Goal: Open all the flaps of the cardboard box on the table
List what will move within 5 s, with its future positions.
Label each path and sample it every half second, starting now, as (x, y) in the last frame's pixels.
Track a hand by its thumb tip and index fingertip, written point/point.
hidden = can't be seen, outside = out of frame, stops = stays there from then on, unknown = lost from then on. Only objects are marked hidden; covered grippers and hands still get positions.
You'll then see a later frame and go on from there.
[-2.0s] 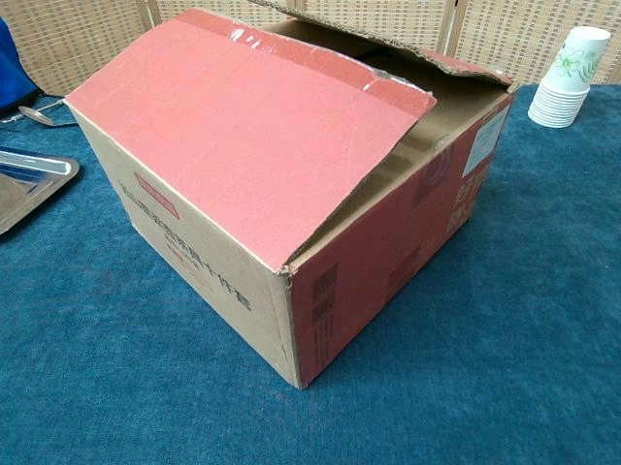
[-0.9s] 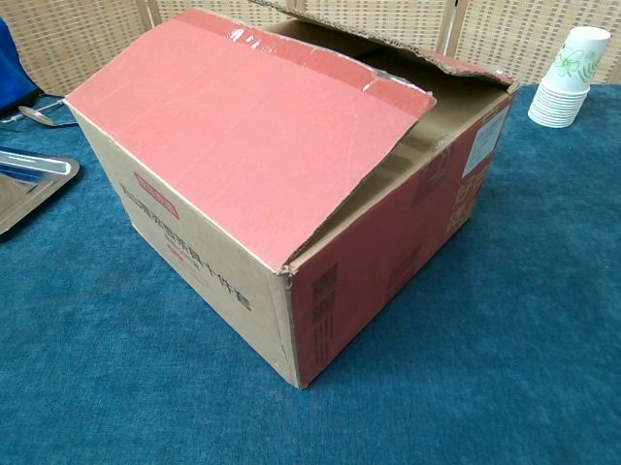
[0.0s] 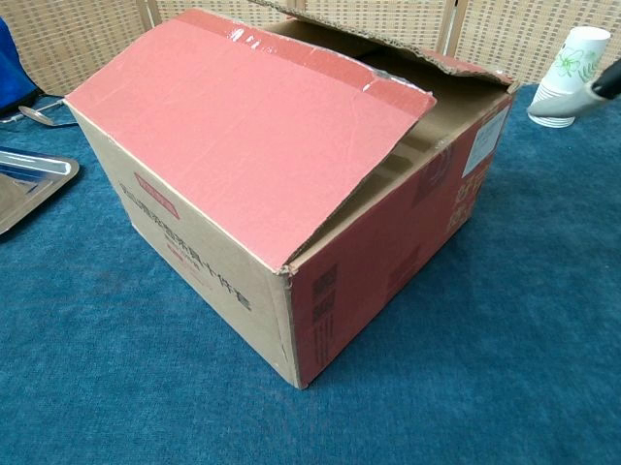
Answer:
right robot hand: (530, 110)/(611, 0) (483, 110)/(563, 0) (478, 65)/(544, 0) (476, 41)/(539, 0) outside outside outside outside outside outside outside

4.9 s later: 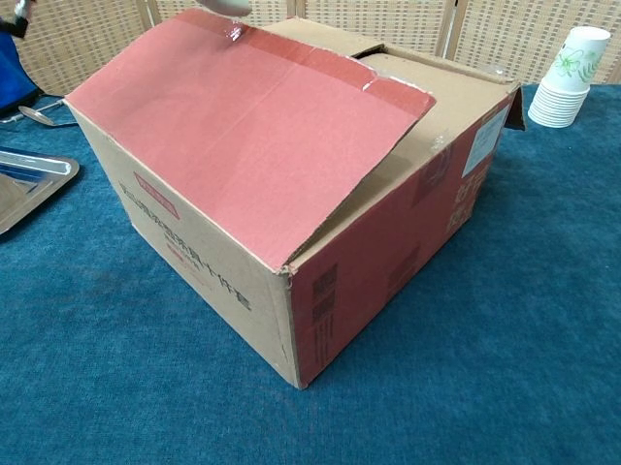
red and brown cardboard box: (294, 185) (294, 185) (294, 185) (294, 185) (292, 183) (289, 179) (286, 177) (282, 179) (281, 190) (262, 208) (262, 208)
left robot hand: (247, 11)/(233, 0) (256, 14)/(244, 0) (271, 2)/(251, 3) (268, 0)/(252, 22) outside outside outside outside (78, 46)/(57, 89) (79, 80)/(51, 147) (184, 75)/(169, 121)

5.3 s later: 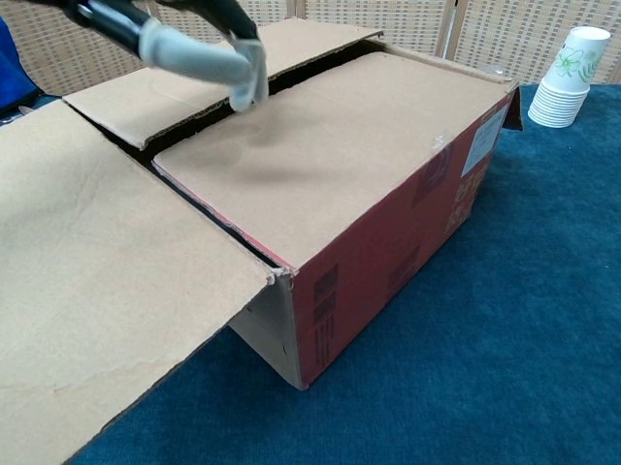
red and brown cardboard box: (262, 208) (262, 208) (262, 208) (258, 203) (249, 188) (246, 184) (247, 186) (249, 192) stops
left robot hand: (247, 72)/(241, 106) (304, 131)/(285, 120) (304, 130)/(279, 113) (272, 90)/(246, 77) (238, 34)/(213, 15) outside outside outside outside (173, 3)/(173, 29) (229, 53)/(215, 74)

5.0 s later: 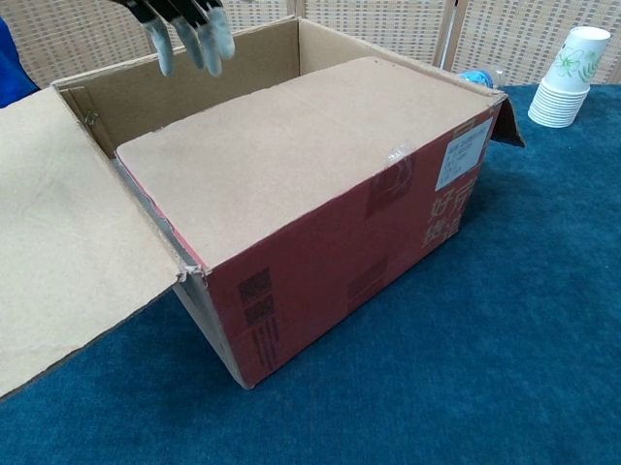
red and brown cardboard box: (249, 192) (249, 192) (251, 192) (261, 192) (264, 184) (269, 181) (280, 178) (287, 181) (289, 202) (306, 221) (306, 221)
left robot hand: (229, 53)/(215, 74) (299, 72)/(258, 89) (332, 64)/(291, 86) (351, 45)/(310, 74) outside outside outside outside (545, 0)/(511, 19) outside outside

